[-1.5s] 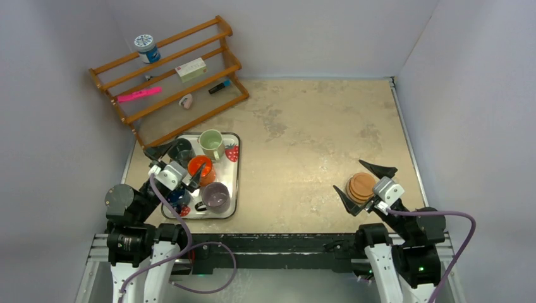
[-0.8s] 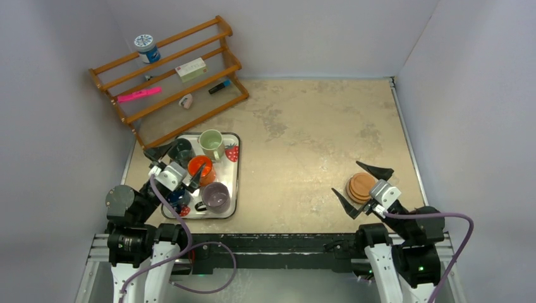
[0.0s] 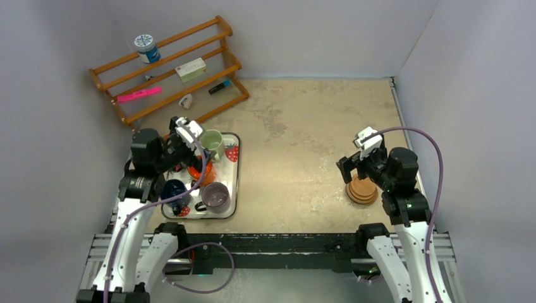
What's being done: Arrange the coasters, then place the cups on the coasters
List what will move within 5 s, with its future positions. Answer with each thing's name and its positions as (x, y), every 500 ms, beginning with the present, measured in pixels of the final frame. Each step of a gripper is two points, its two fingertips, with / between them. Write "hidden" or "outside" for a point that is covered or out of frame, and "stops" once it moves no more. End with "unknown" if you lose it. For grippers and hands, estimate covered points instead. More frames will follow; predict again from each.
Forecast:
white strawberry-print tray: (201, 176) (201, 176) (201, 176) (201, 176) (201, 176) (201, 176) (201, 176) (201, 176) (201, 176) (202, 176) (210, 181)
dark green mug: (180, 151) (180, 151) (180, 151) (180, 151) (180, 151) (180, 151) (180, 151) (180, 151) (180, 151) (182, 152) (195, 152)
light green mug: (212, 143) (212, 143) (212, 143) (212, 143) (212, 143) (212, 143) (212, 143) (212, 143) (212, 143) (214, 144) (227, 152)
robot's left gripper: (196, 131)/(216, 151) (213, 129)/(232, 151) (177, 131)/(203, 148) (148, 138)/(178, 146) (122, 147)/(150, 146) (134, 152)/(152, 152) (148, 160)/(159, 162) (162, 167)/(171, 169) (168, 167)/(174, 168) (173, 167)/(175, 168) (184, 164)/(186, 165)
robot's right gripper: (337, 162)/(360, 146) (341, 159)/(365, 145) (306, 158)/(321, 139) (292, 161)/(303, 140) (299, 164)/(310, 141) (304, 163)/(318, 139) (308, 167)/(321, 143) stops

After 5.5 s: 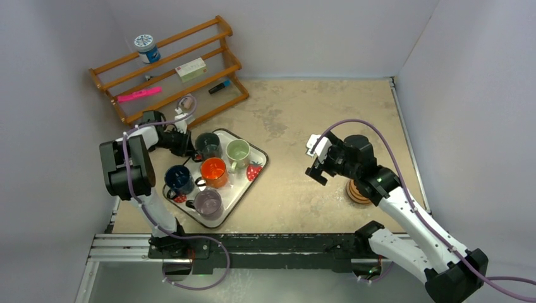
white strawberry-print tray: (215, 177) (216, 173) (214, 167) (213, 163) (213, 163) (213, 163) (213, 163) (213, 163) (209, 159) (206, 154) (206, 154)
dark green mug: (208, 146) (211, 141) (209, 136) (208, 132) (208, 132) hidden (208, 132) (208, 132) (205, 128) (203, 123) (203, 123)
light green mug: (238, 153) (240, 151) (238, 145) (236, 141) (236, 141) (236, 141) (236, 141) (236, 141) (233, 138) (229, 134) (229, 134)
orange mug: (214, 172) (214, 167) (212, 162) (211, 158) (211, 158) (211, 158) (211, 158) (211, 158) (207, 153) (203, 148) (203, 148)
dark blue mug: (178, 180) (179, 173) (177, 166) (176, 162) (176, 162) (176, 162) (176, 162) (176, 162) (173, 157) (170, 151) (170, 151)
lilac mug: (208, 204) (204, 198) (202, 191) (201, 187) (201, 187) (201, 187) (201, 187) (201, 187) (195, 181) (189, 175) (189, 175)
robot's left gripper: (195, 153)/(196, 153) (197, 147)/(199, 147) (196, 141)/(198, 141) (191, 134)/(195, 136) (175, 103)/(188, 109) (228, 135)/(237, 153) (237, 180)/(238, 197) (230, 176)/(232, 190) (218, 170)/(221, 181) (217, 169)/(220, 179) (226, 177)/(227, 186)

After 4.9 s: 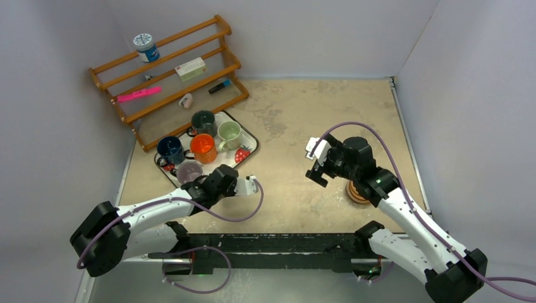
robot's left gripper: (221, 175)/(223, 183) (241, 161)/(247, 183) (235, 149)/(249, 173) stops
robot's right gripper: (309, 171)/(321, 147) (316, 165)/(331, 143) (353, 166)/(373, 150) (355, 182)/(373, 166) (351, 191)/(367, 176) (351, 191)/(367, 175) (350, 190)/(366, 174) (365, 173)/(385, 161) (376, 183)/(395, 176) (369, 187)/(385, 180) (368, 189)/(377, 185)

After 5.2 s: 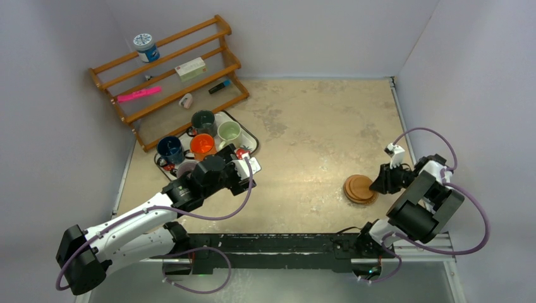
small plain tan coaster: (362, 187) (361, 187) (361, 187) (361, 187) (361, 187) (359, 186) (361, 185) (358, 186) (354, 186) (351, 184) (345, 182)
small plain tan coaster: (361, 187) (360, 187) (360, 187) (360, 187) (360, 187) (359, 187) (360, 187) (357, 187) (354, 187) (351, 187) (346, 185)
robot's left gripper: (235, 153)/(249, 176) (237, 154)/(250, 177) (274, 150)/(283, 173) (278, 149)/(289, 171) (255, 144)/(268, 166) (248, 147)/(262, 168) stops
robot's right gripper: (370, 186)/(374, 185) (373, 182)/(379, 180) (369, 178)/(386, 165) (352, 178)/(367, 161) (354, 193)/(366, 174) (349, 190)/(359, 174) (347, 182)/(359, 167) (345, 179)/(359, 162) (354, 186)/(366, 166) (357, 201)/(365, 181) (353, 195)/(364, 175)

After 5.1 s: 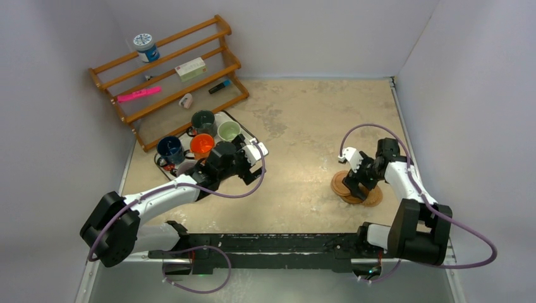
small plain tan coaster: (343, 182) (330, 174) (319, 168) (314, 164) stops
small plain tan coaster: (345, 185) (337, 180) (334, 178) (333, 177) (333, 177) (333, 177) (335, 172) (338, 161) (338, 161) (338, 161) hidden
robot's right gripper: (352, 194)/(362, 175) (341, 183)/(352, 165) (325, 176)/(336, 158) (319, 163)/(331, 145) (318, 165)/(328, 146) (330, 188)/(337, 168) (331, 180)/(341, 160) (326, 155)/(340, 137) (335, 153)/(350, 134) (349, 183)/(360, 162) (343, 188)/(353, 167)

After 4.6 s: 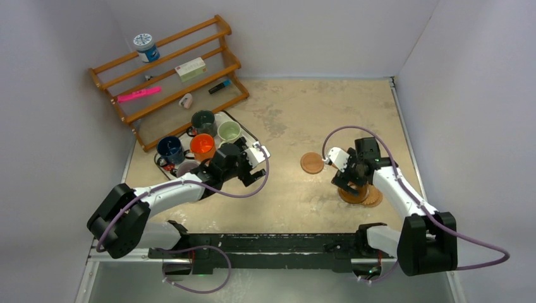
small plain tan coaster: (312, 163) (312, 163) (312, 163) (312, 163) (312, 163) (313, 155) (314, 137) (314, 129) stops
grooved brown wooden coaster: (353, 189) (342, 187) (327, 186) (323, 186) stops
robot's right gripper: (349, 189)/(360, 168) (339, 186)/(348, 165) (323, 185)/(329, 164) (320, 183)/(327, 160) (321, 166)/(333, 145) (314, 152)/(328, 135) (316, 118)/(335, 107) (322, 113)/(342, 99) (330, 161)/(345, 143) (343, 154)/(360, 139) (362, 123)/(381, 112)

